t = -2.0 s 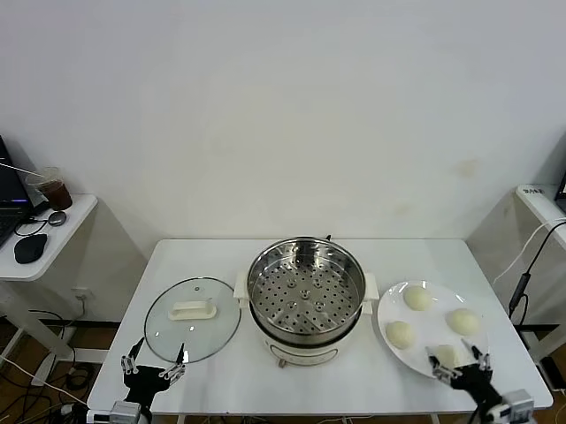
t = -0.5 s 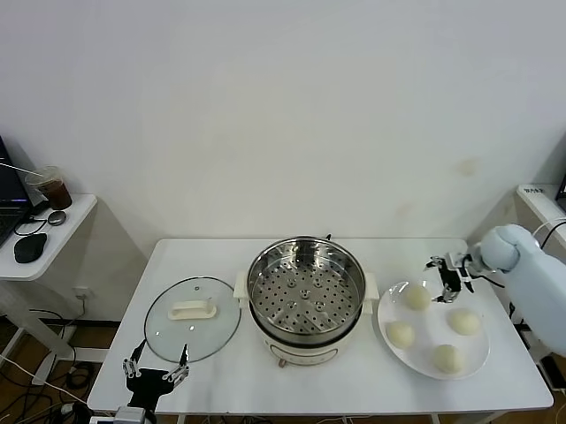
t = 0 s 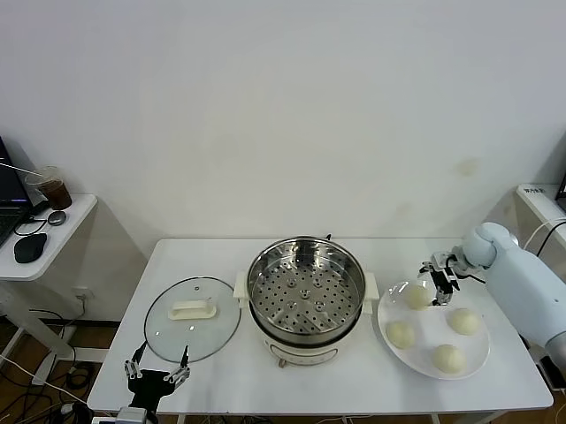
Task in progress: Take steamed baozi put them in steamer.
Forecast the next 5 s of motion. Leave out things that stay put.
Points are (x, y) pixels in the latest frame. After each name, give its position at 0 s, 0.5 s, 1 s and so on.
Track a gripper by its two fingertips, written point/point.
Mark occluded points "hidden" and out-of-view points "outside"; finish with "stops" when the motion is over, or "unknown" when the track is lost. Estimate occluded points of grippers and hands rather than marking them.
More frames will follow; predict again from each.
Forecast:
white baozi: (417, 298) (417, 298) (417, 297) (413, 286) (395, 257) (336, 224) (298, 239) (298, 250) (299, 261) (300, 265) (299, 266)
robot's right gripper: (418, 278)/(428, 305) (414, 284)/(424, 311) (414, 286)/(422, 309) (416, 286)/(421, 300) (390, 245)/(396, 259) (323, 215)/(334, 229) (289, 239)/(305, 248) (289, 257)/(306, 262) (290, 262)/(306, 267) (290, 263)/(310, 270) (288, 253)/(318, 264)

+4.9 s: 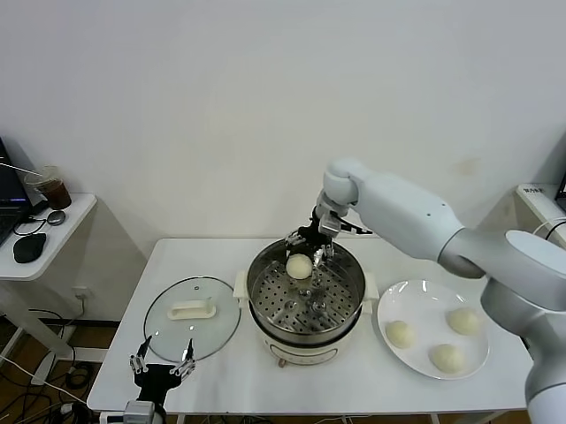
white baozi: (400, 334) (400, 334) (400, 334) (400, 334) (400, 334) (400, 334) (400, 334) (400, 334) (405, 322) (380, 297) (334, 266)
robot's left gripper: (152, 336)/(191, 339) (149, 332)/(189, 336) (144, 327)/(184, 330) (143, 330)/(183, 333) (145, 335)/(185, 338) (147, 338)/(187, 341) (148, 339)/(187, 343) (149, 339)/(187, 343) (151, 337)/(190, 341) (152, 328)/(191, 332) (156, 321)/(196, 325)
robot's right gripper: (288, 256)/(318, 267) (302, 218)/(327, 243) (383, 224)/(391, 256) (414, 287)/(424, 321) (417, 308)/(427, 341) (404, 314)/(413, 345) (395, 317)/(404, 348) (394, 322)/(403, 351) (402, 322)/(406, 336) (387, 277)/(392, 291) (332, 254)/(337, 270)

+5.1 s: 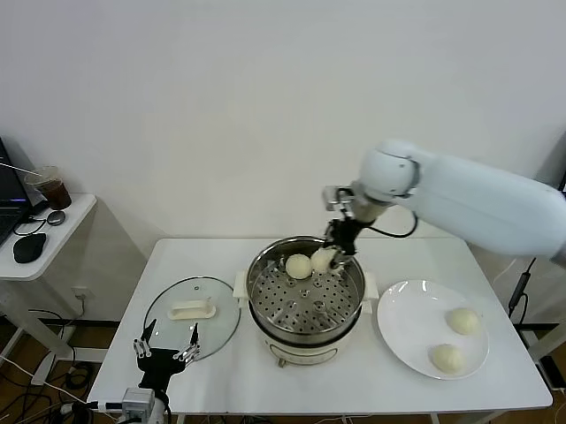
white baozi: (325, 260) (286, 278) (269, 290) stops
robot's right gripper: (321, 257)/(326, 272) (285, 275)/(289, 290) (268, 285)/(272, 300) (265, 277)/(273, 306) (301, 242)/(310, 274) (389, 261)/(403, 294) (428, 307)/(447, 340) (443, 332)/(463, 366) (445, 338)/(463, 371) (441, 340)/(458, 372) (440, 342)/(457, 373)

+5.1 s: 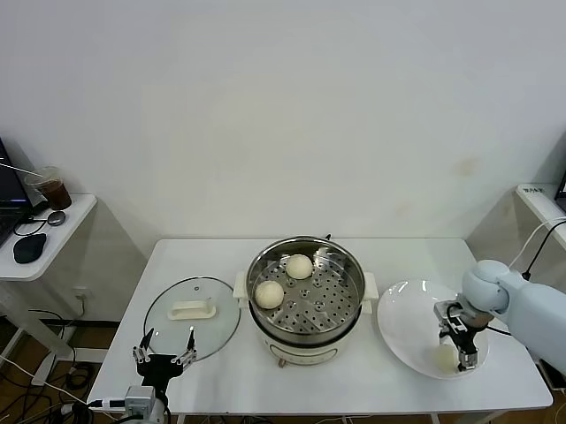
white baozi: (447, 358) (448, 356) (446, 342) (398, 272) (338, 248) (318, 282) (306, 309) (304, 319) stops
robot's right gripper: (440, 344)/(456, 373) (444, 346)/(454, 366) (442, 333)/(451, 351) (392, 255)/(401, 272) (331, 242)/(346, 257) (304, 276)/(324, 283) (293, 310)/(314, 311) (295, 322)/(316, 321) (287, 301)/(323, 304) (326, 246)/(351, 275) (423, 258)/(433, 290)

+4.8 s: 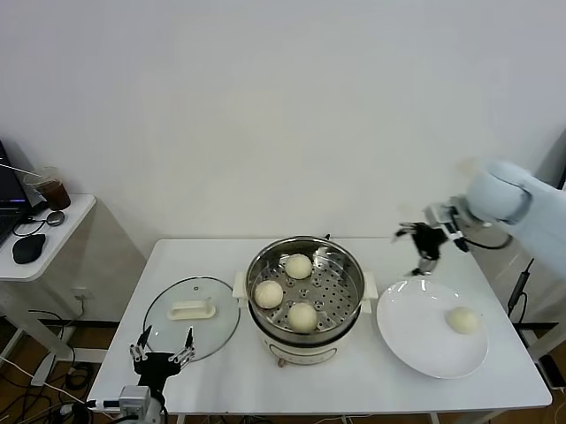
white baozi: (463, 321) (463, 321) (463, 321) (463, 321) (463, 320) (461, 319) (448, 303) (391, 264) (351, 253) (336, 269) (332, 281)
robot's right gripper: (391, 243)/(403, 276) (454, 280)/(463, 311) (469, 297)/(479, 328) (462, 303)/(472, 334) (457, 306)/(468, 336) (456, 309)/(465, 333) (453, 304)/(459, 323) (388, 250)/(394, 270) (332, 242)/(339, 263) (329, 261)/(335, 281) (329, 273)/(336, 293)

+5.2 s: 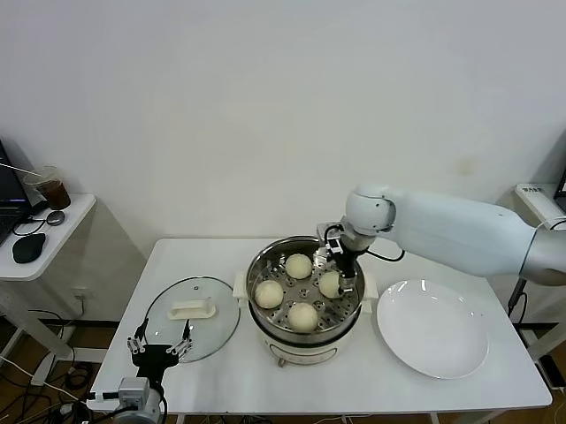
robot's left gripper: (148, 318)/(187, 320) (150, 320)/(189, 321) (152, 316)/(192, 315) (138, 297)/(179, 301) (153, 285)/(174, 304) (164, 295)/(171, 315) (175, 297)/(181, 317) (179, 293)/(185, 314) (180, 286)/(186, 306) (181, 278)/(187, 298) (180, 282)/(185, 296)
robot's right gripper: (329, 270)/(337, 296) (323, 245)/(328, 277) (351, 159)/(331, 188) (457, 183)/(421, 186) (490, 258)/(454, 252) (497, 284)/(461, 276) (497, 294)/(461, 285) (496, 298)/(460, 288) (492, 302)/(457, 292) (491, 305)/(456, 295) (489, 306)/(454, 296)

